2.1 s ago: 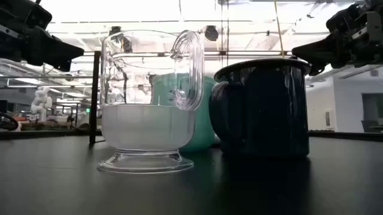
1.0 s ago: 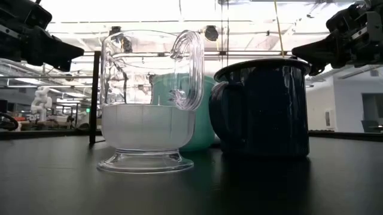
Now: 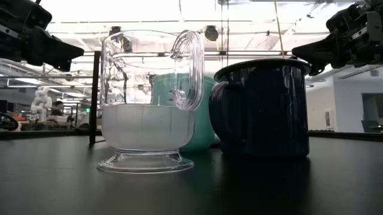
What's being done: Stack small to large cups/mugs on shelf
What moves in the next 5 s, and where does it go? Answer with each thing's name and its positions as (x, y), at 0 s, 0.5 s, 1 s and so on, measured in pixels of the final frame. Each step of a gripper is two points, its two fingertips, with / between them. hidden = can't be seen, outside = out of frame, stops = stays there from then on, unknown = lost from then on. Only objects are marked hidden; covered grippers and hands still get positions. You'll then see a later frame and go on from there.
left gripper: (83, 53)/(82, 50) (83, 53)/(82, 50) (83, 53)/(82, 50) (83, 53)/(82, 50) (83, 53)/(82, 50) (84, 45)/(83, 43) (84, 34)/(83, 32) (80, 22)/(79, 20) (77, 16)/(75, 14) stops
right gripper: (293, 51)/(293, 53) (293, 51)/(293, 53) (293, 51)/(293, 53) (293, 51)/(293, 53) (293, 51)/(293, 53) (292, 46)/(293, 48) (292, 43)/(293, 45) (294, 39)/(295, 40) (297, 31)/(298, 33) (291, 24)/(293, 25) (278, 19)/(280, 21)

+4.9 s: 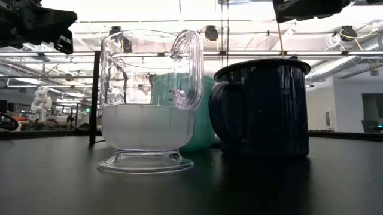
dark blue enamel mug: (262, 108) (262, 108) (262, 108) (262, 108) (262, 108) (262, 108) (267, 105) (272, 102) (277, 99) (248, 60) (221, 32)
left gripper: (76, 16)/(75, 15) (76, 18)/(75, 16) (77, 19)/(75, 17) (77, 25)/(75, 23) (77, 26)/(75, 24) (77, 26)/(75, 24) (76, 28)/(75, 26) (76, 30)/(75, 28) stops
right gripper: (278, 18)/(280, 20) (277, 25)/(280, 27) (277, 32)/(280, 34) (257, 54)/(294, 44) (276, 56)/(325, 46) (275, 81)/(314, 76) (284, 76)/(312, 73) (292, 72)/(310, 70) (301, 68)/(308, 67) (265, 30)/(271, 30) (232, 5)/(238, 5)

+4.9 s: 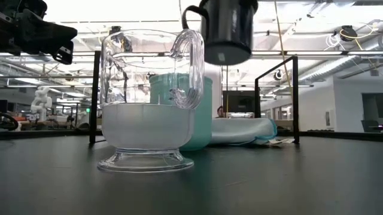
dark blue enamel mug: (225, 29) (206, 45) (178, 66) (171, 75) (164, 84) (159, 92) (159, 92) (158, 94) stops
left gripper: (76, 32)/(75, 30) (76, 32)/(75, 30) (76, 35)/(75, 33) (76, 38)/(75, 36) (76, 40)/(75, 38) (77, 42)/(75, 40) (77, 44)/(76, 42) (77, 46)/(76, 44) stops
right gripper: (236, 0)/(242, 0) (217, 24)/(221, 25) (184, 50)/(189, 52) (178, 60)/(182, 61) (172, 69)/(176, 71) (167, 77)/(171, 78) (168, 77)/(172, 79) (167, 78)/(171, 79) (163, 77)/(173, 79) (161, 75)/(180, 78) (176, 33)/(196, 35)

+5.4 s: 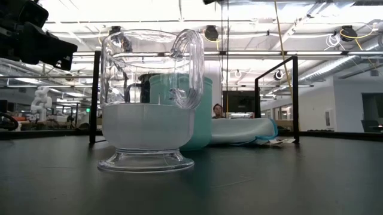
left gripper: (77, 48)/(75, 47) (77, 46)/(76, 44) (77, 44)/(76, 42) (79, 47)/(78, 46) (81, 49)/(80, 47) (80, 39)/(79, 37) (80, 24)/(79, 23) (95, 12)/(93, 11) (108, 0)/(106, 0) (127, 0)/(124, 0) (146, 10)/(155, 7)
right gripper: (189, 0)/(209, 0) (240, 0)/(261, 0) (280, 3)/(294, 2) (296, 14)/(306, 13) (307, 27)/(317, 25) (311, 29)/(322, 27) (315, 26)/(324, 25) (315, 26)/(324, 25) (315, 26)/(324, 25) (315, 23)/(323, 21) (315, 21)/(323, 20)

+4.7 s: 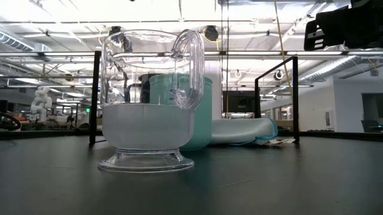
teal mug: (181, 112) (181, 112) (181, 112) (181, 112) (181, 112) (181, 112) (179, 111) (175, 103) (171, 67) (158, 46) (145, 25)
left gripper: (134, 0)/(132, 0) (151, 14)/(160, 8) (164, 26)/(171, 10) (159, 49)/(175, 41) (153, 65)/(170, 64) (149, 82)/(165, 79) (150, 97)/(158, 93) (155, 86)/(159, 83) (145, 51)/(150, 47) (132, 30)/(137, 28) (118, 8)/(124, 8)
right gripper: (315, 21)/(323, 20) (315, 22)/(323, 21) (315, 25)/(324, 23) (315, 26)/(324, 24) (315, 27)/(324, 25) (315, 27)/(324, 26) (315, 27)/(324, 26) (315, 27)/(324, 26) (315, 27)/(324, 26) (316, 29)/(324, 28) (316, 30)/(325, 29)

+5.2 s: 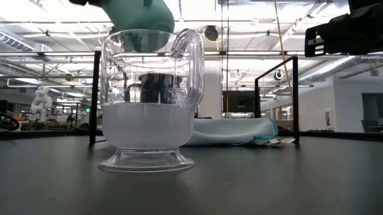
teal mug: (139, 17) (155, 13) (171, 9) (186, 17) (197, 38) (197, 61) (198, 80) (200, 87) (205, 89) (209, 96) (209, 97)
left gripper: (113, 0)/(119, 0) (134, 2)/(139, 0) (159, 0)/(163, 0) (179, 5)/(180, 6) (191, 25)/(189, 27) (192, 51)/(191, 51) (192, 69)/(193, 68) (193, 76)/(196, 74) (196, 76)/(199, 74) (194, 84)/(203, 82) (190, 87)/(206, 82)

